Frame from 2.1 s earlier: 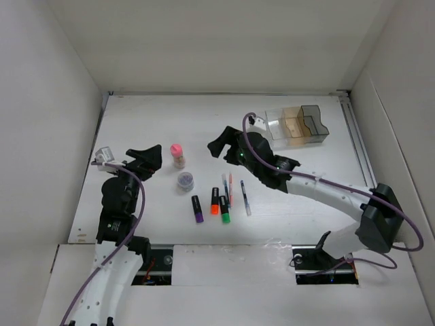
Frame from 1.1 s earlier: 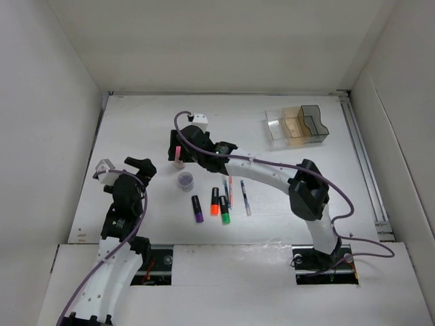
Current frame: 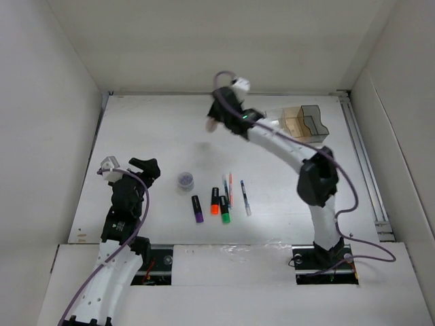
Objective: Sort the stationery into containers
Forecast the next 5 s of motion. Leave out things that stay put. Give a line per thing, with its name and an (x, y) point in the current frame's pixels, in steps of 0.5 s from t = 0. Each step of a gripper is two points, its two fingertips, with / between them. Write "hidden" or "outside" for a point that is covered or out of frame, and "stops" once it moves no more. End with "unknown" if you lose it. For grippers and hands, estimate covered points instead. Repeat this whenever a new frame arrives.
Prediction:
pink-capped bottle: (214, 120) (312, 86) (319, 103) (314, 109) (311, 109) (310, 109) hidden hidden (313, 109) stops
small clear jar of clips: (186, 181) (186, 181) (186, 181) (186, 181) (186, 181) (186, 181) (186, 181) (186, 181) (186, 181) (186, 181) (224, 155)
robot's left gripper: (138, 172)/(154, 159) (144, 170)/(160, 159) (145, 170)/(161, 159) (145, 170)/(161, 159) (145, 170)/(161, 159) (146, 169)/(162, 159) (147, 169)/(163, 159) (147, 169)/(162, 159) (144, 173)/(158, 161) (143, 174)/(157, 162) (147, 175)/(161, 164)
robot's right gripper: (214, 108)/(224, 112) (323, 73)/(328, 82) (321, 99)/(326, 108) (316, 101)/(322, 109) (310, 96)/(319, 109) (311, 86)/(321, 102) (302, 75)/(313, 89) (225, 133)/(230, 134) (180, 180)/(200, 176) (176, 179)/(194, 175) (186, 169)/(200, 168)

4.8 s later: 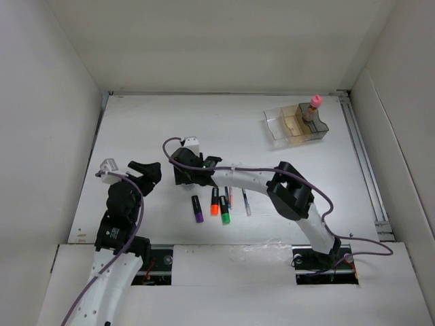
small clear jar of clips: (186, 181) (288, 109) (312, 110) (316, 122) (318, 122) (318, 123) hidden (317, 127) stops
purple highlighter: (197, 209) (197, 209) (197, 209) (197, 209) (197, 209) (197, 209) (197, 209) (197, 209) (197, 209) (198, 207) (208, 160)
robot's left gripper: (145, 175)/(158, 163) (158, 174)/(171, 165) (166, 173)/(180, 165) (169, 170)/(183, 162) (169, 169)/(183, 161) (169, 169)/(183, 161) (169, 168)/(182, 161) (159, 170)/(172, 161) (156, 171)/(168, 161) (153, 171)/(165, 161) (158, 171)/(170, 162)
robot's right gripper: (179, 177)/(193, 175) (272, 92)/(284, 101) (313, 108)/(321, 120) (318, 112)/(325, 123) (321, 111)/(328, 123) (318, 110)/(328, 124) (298, 116)/(298, 116) (204, 185)/(211, 185) (193, 209)/(206, 207) (195, 207)/(200, 206) (206, 157)/(212, 158)

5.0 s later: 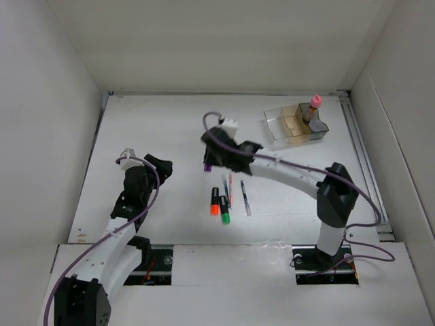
purple highlighter: (209, 158) (266, 130) (301, 113) (299, 114) (298, 116) (296, 126) hidden (294, 128) stops
orange highlighter: (215, 201) (215, 201) (215, 201) (215, 201) (215, 201) (215, 201) (215, 201) (215, 201) (213, 199) (221, 177) (297, 118)
orange-red pen: (230, 190) (230, 190) (230, 190) (230, 190) (230, 190) (230, 190) (230, 190) (230, 190) (238, 189) stops
robot's left gripper: (158, 171)/(170, 162) (169, 173)/(182, 166) (171, 173)/(183, 167) (170, 172)/(183, 166) (170, 172)/(183, 166) (170, 173)/(183, 166) (170, 172)/(183, 166) (169, 171)/(182, 165) (168, 171)/(182, 165) (169, 172)/(182, 165) (178, 172)/(191, 168)
robot's right gripper: (206, 157)/(212, 158) (295, 101)/(299, 104) (301, 110)/(306, 113) (299, 112)/(304, 114) (297, 115)/(303, 116) (296, 116)/(305, 119) (251, 145)/(251, 145) (211, 201)/(219, 201) (209, 198)/(216, 198) (216, 180)/(222, 181) (298, 112)/(303, 116)

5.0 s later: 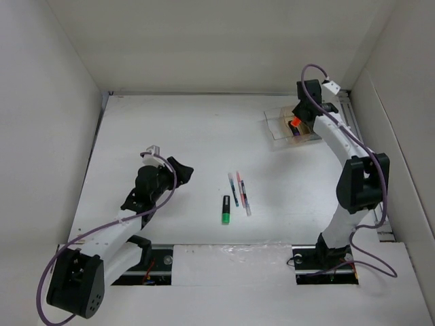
orange highlighter: (300, 116) (291, 120) hidden hidden (288, 127) stops
green highlighter: (226, 209) (226, 209) (226, 209) (226, 209) (226, 209) (226, 209) hidden hidden (236, 172) (266, 140) (291, 121)
robot's left gripper: (179, 172)/(192, 168) (185, 171)/(198, 169) (186, 172)/(198, 170) (185, 173)/(198, 171) (183, 172)/(197, 170) (181, 172)/(195, 170) (179, 172)/(193, 169) (171, 173)/(186, 169) (166, 170)/(181, 165) (174, 171)/(188, 167) (178, 170)/(192, 168)
robot's right gripper: (300, 112)/(305, 115) (300, 115)/(306, 117) (303, 118)/(308, 119) (301, 116)/(306, 117) (295, 113)/(305, 116) (243, 146)/(243, 146) (219, 224)/(235, 224) (218, 216)/(231, 217) (223, 205)/(229, 205) (274, 116)/(280, 119) (287, 123)/(292, 126)

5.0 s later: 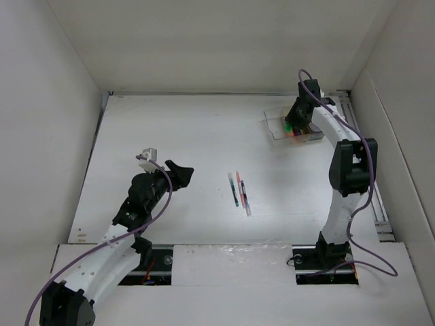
teal-blue pen: (233, 190) (233, 190) (233, 190) (233, 190) hidden hidden hidden (277, 120) (272, 129) stops
robot's right gripper: (287, 123)/(292, 126) (294, 122)/(299, 126) (292, 120)/(300, 126) (244, 170)/(244, 170) (233, 202)/(239, 202) (235, 199)/(235, 199) (260, 127)/(260, 127) (276, 127)/(276, 127) (274, 127)/(279, 129) (248, 155)/(248, 155) (240, 195)/(244, 195)

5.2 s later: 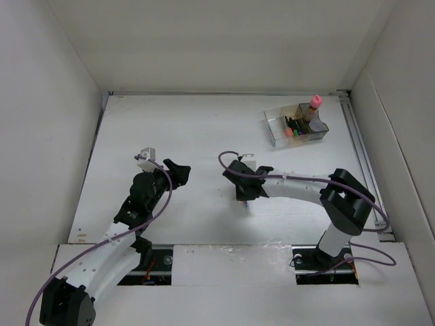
orange-red pen: (240, 189) (240, 187) (248, 154) (277, 117) (278, 121) (277, 127) (277, 131) (277, 131) (277, 131) hidden (277, 131)
blue pen with clear cap: (246, 198) (246, 198) (246, 198) (246, 198) (246, 198) (246, 198) (246, 198) (245, 192) (250, 169) (266, 137) (276, 126)
robot's right gripper: (241, 197)/(244, 196) (240, 196)/(240, 196) (250, 150)/(250, 150) (275, 123)/(275, 123) (278, 127)/(278, 127) (274, 131)/(280, 133) (252, 169)/(252, 169) (244, 199)/(249, 199) (249, 173)/(249, 173) (283, 120)/(283, 120) (286, 125)/(286, 125)

